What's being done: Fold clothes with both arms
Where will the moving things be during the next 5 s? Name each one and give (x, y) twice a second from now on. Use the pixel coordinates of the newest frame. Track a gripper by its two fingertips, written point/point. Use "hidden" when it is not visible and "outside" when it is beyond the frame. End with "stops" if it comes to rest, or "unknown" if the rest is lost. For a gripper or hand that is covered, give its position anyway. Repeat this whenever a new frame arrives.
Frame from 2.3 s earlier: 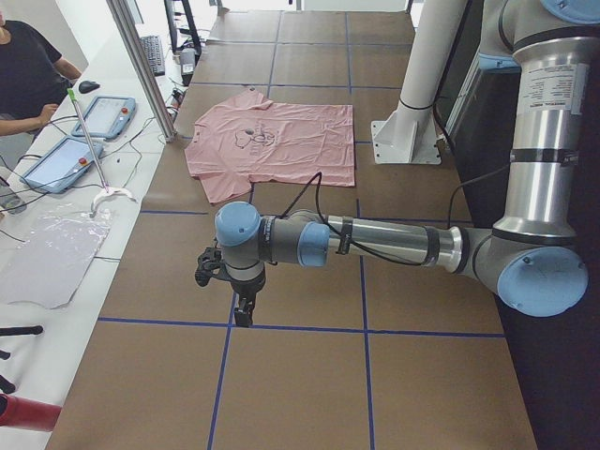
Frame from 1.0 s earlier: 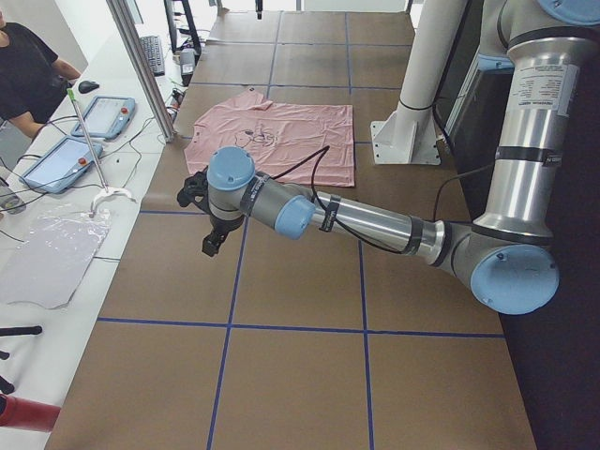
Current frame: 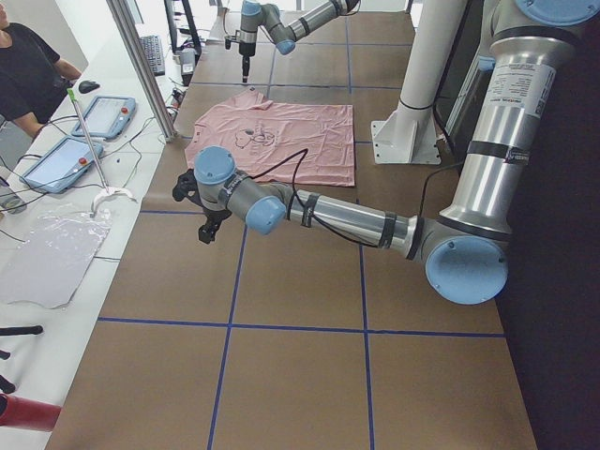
robot's left gripper: (212, 238)/(229, 213) (212, 236)/(228, 211) (212, 236)/(228, 211) (212, 235)/(228, 210) (212, 235)/(228, 210) (212, 235)/(228, 209) (212, 235)/(228, 210) (212, 234)/(228, 209) (211, 230)/(226, 205) (207, 219)/(219, 193) (216, 195)/(222, 173)
robot's right gripper: (246, 84)/(246, 76) (250, 92)/(250, 83) (252, 94)/(252, 85) (253, 95)/(253, 87) (252, 94)/(252, 92) (248, 92)/(248, 92) (241, 96)/(241, 96) (232, 108)/(232, 107) (231, 112)/(231, 107) (237, 111)/(239, 102) (253, 86)/(256, 77)

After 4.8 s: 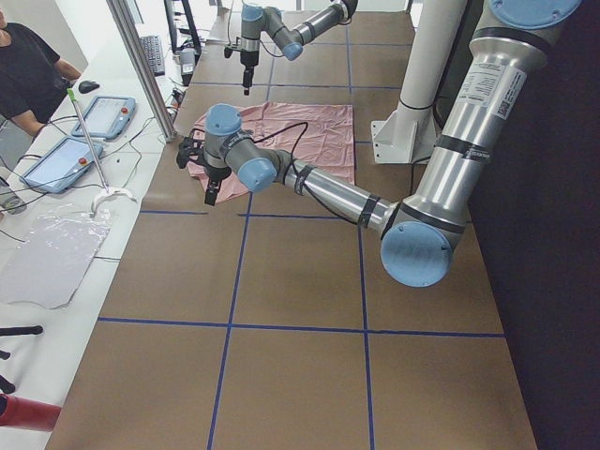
robot's left gripper: (211, 205)/(219, 181) (216, 193)/(220, 172) (209, 200)/(213, 181) (208, 204)/(212, 186) (212, 208)/(216, 190) (212, 209)/(215, 193) (212, 207)/(214, 198) (211, 200)/(211, 200) (212, 179)/(212, 179) (236, 157)/(236, 157) (231, 148)/(231, 148)
robot's right gripper: (247, 98)/(250, 90) (260, 75)/(261, 65) (267, 66)/(267, 56) stops

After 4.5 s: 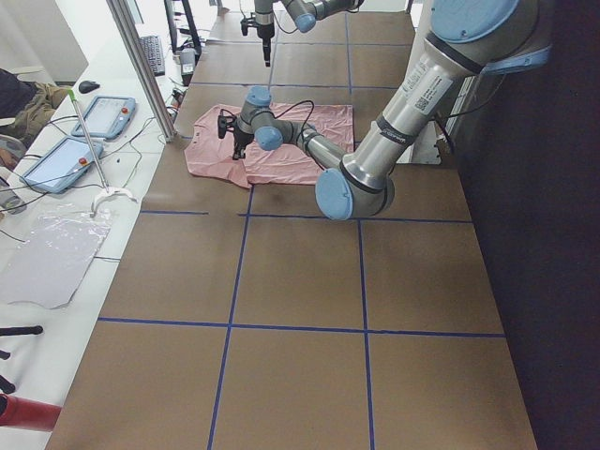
robot's left gripper: (236, 158)/(236, 157) (231, 148)/(231, 148) (227, 147)/(227, 146) (225, 146)/(225, 145) (230, 144)/(229, 126) (251, 152)/(252, 133) (270, 162)/(273, 142) (280, 174)/(282, 154) (282, 176)/(284, 156) stops
robot's right gripper: (269, 68)/(269, 57) (269, 68)/(269, 57) (270, 69)/(270, 58) (270, 70)/(270, 59) (271, 71)/(271, 60) (277, 72)/(280, 64) (304, 81)/(307, 74) (328, 98)/(331, 89) (336, 105)/(338, 95) (342, 109)/(344, 99) (346, 111)/(348, 101)

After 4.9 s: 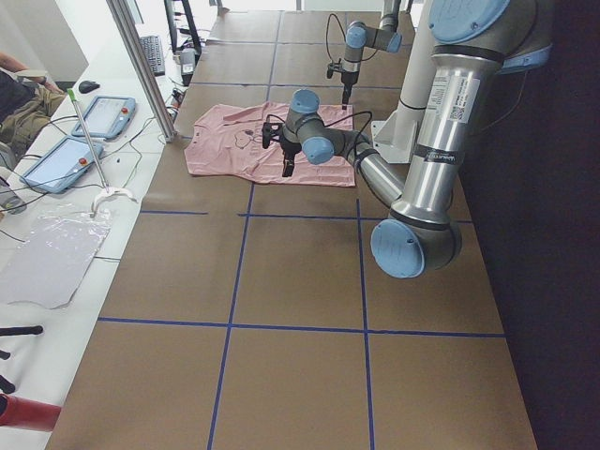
robot's left gripper: (285, 176)/(285, 156) (285, 176)/(286, 156) (285, 176)/(285, 156) (285, 176)/(285, 156) (285, 176)/(286, 155) (303, 177)/(301, 157) (339, 179)/(332, 161) (356, 184)/(347, 169) (357, 189)/(349, 174) (357, 189)/(349, 175) (354, 186)/(351, 180)

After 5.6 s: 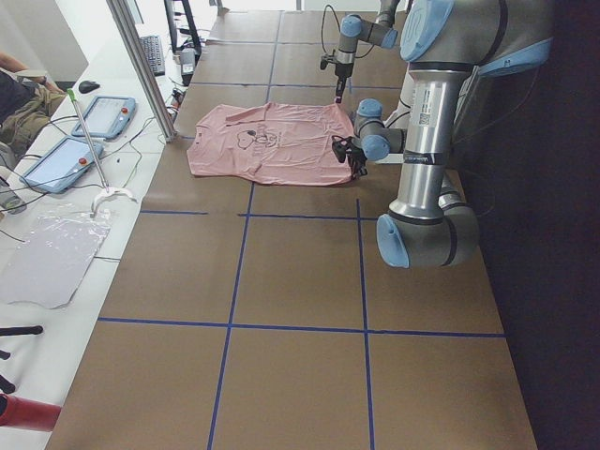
pink t-shirt: (274, 143) (287, 141) (300, 139) (300, 140) (292, 141) (283, 142) (274, 143) stops
robot's left gripper: (353, 178)/(352, 178) (358, 166)/(358, 165) (381, 147)/(381, 146) (381, 140)/(380, 139) (341, 141)/(340, 141) (297, 147)/(296, 146) (260, 162)/(260, 161) (249, 168)/(249, 168) (246, 169)/(246, 169) (244, 166)/(244, 166) (244, 166)/(244, 164)
robot's right gripper: (339, 103)/(339, 103) (344, 92)/(344, 92) (369, 80)/(369, 80) (364, 77)/(363, 77) (320, 82)/(320, 82) (282, 82)/(282, 81) (258, 85)/(258, 85) (250, 90)/(250, 90) (246, 95)/(246, 95) stops

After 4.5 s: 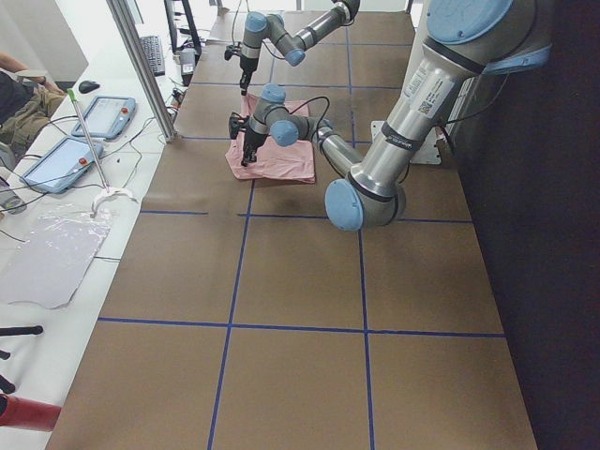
pink t-shirt: (272, 143) (272, 144) (272, 144) (272, 144) (272, 144) (272, 144) (272, 144) (272, 144) (272, 144) (272, 144) (286, 137)
robot's left gripper: (244, 166)/(244, 166) (244, 166)/(244, 164) (246, 168)/(244, 156) (250, 161)/(249, 144) (254, 153)/(252, 136) (256, 150)/(254, 133) stops
robot's right gripper: (245, 96)/(245, 96) (246, 97)/(246, 97) (247, 100)/(250, 93) (268, 91)/(273, 83) (293, 98)/(297, 89) (302, 106)/(305, 95) (303, 109)/(306, 98) (303, 109)/(306, 99) (305, 107)/(306, 104) (306, 105)/(306, 104) (327, 95)/(327, 95)

